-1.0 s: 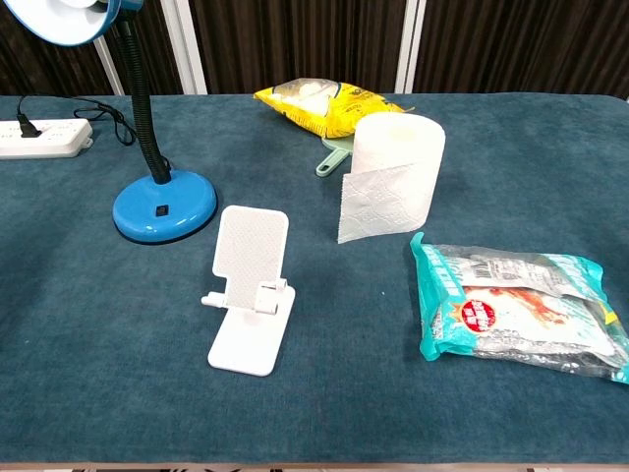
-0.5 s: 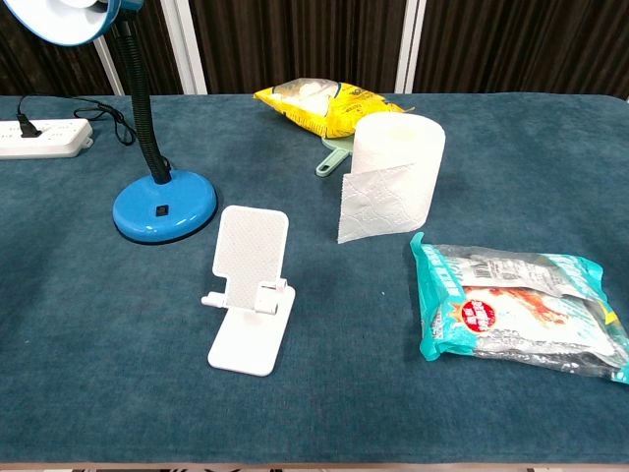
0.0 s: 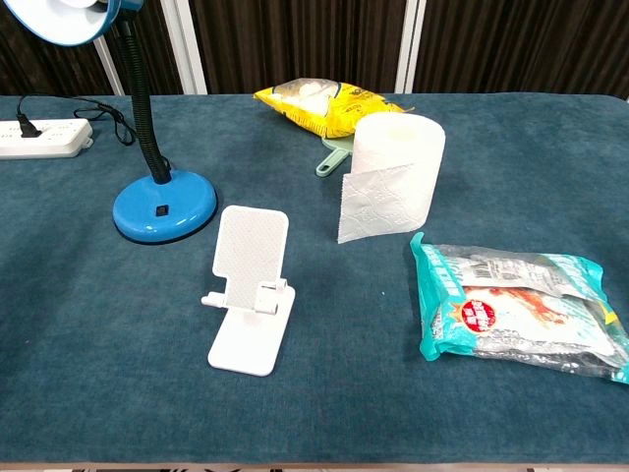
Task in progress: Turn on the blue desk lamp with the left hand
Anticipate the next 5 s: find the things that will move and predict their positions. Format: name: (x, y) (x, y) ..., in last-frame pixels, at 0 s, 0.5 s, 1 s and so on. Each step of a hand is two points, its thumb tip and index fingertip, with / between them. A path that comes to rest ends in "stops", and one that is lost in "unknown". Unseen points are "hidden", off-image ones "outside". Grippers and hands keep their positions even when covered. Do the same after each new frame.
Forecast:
left robot hand: outside outside (70, 203)/(107, 179) (112, 218)/(144, 195) (125, 224)/(155, 202) (128, 228)/(157, 205) (130, 231)/(160, 208) (132, 234)/(162, 210) (132, 235)/(162, 211) (128, 233)/(157, 209) (117, 219)/(137, 201)

